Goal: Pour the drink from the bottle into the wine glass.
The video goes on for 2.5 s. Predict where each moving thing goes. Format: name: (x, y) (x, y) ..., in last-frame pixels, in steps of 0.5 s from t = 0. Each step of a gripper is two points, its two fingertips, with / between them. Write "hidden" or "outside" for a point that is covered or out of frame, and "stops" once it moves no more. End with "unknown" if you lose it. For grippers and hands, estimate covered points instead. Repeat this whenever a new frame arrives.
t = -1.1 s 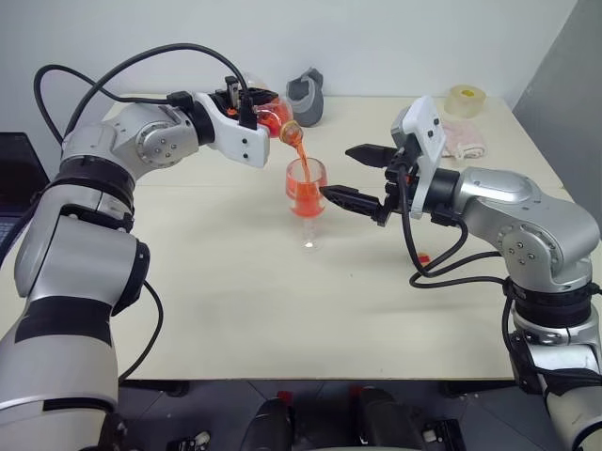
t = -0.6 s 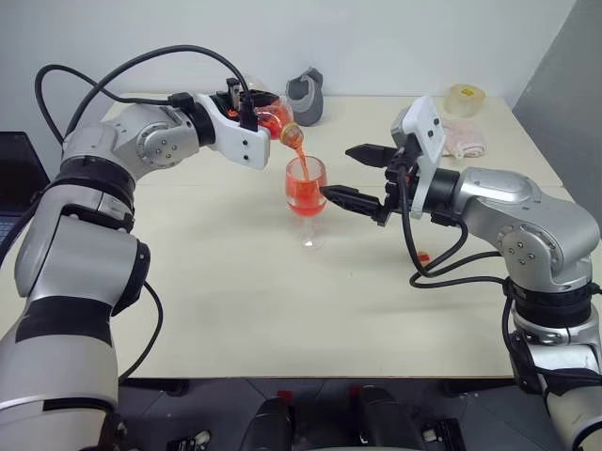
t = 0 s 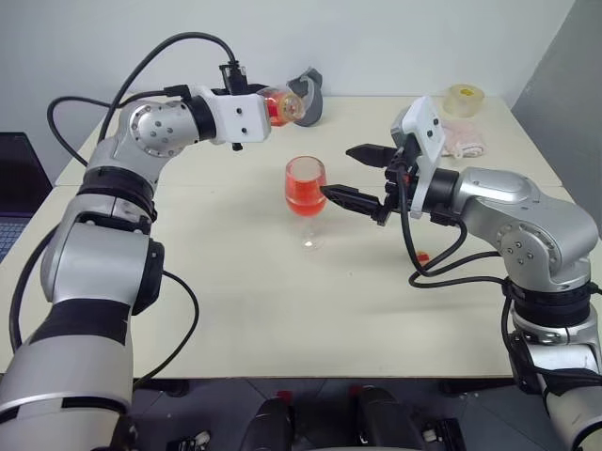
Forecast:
clear plastic bottle with red drink: (263, 106) (231, 95) (185, 168) (196, 203) stops
left gripper: (267, 87)/(264, 119) (248, 96)/(215, 82) (198, 162)/(165, 161) (207, 193)/(175, 193) (211, 199)/(173, 198) (215, 217)/(172, 215)
right gripper: (346, 152)/(320, 189) (345, 170)/(320, 209) (347, 206)/(325, 250) (341, 220)/(321, 266) (346, 227)/(325, 271) (356, 235)/(333, 276)

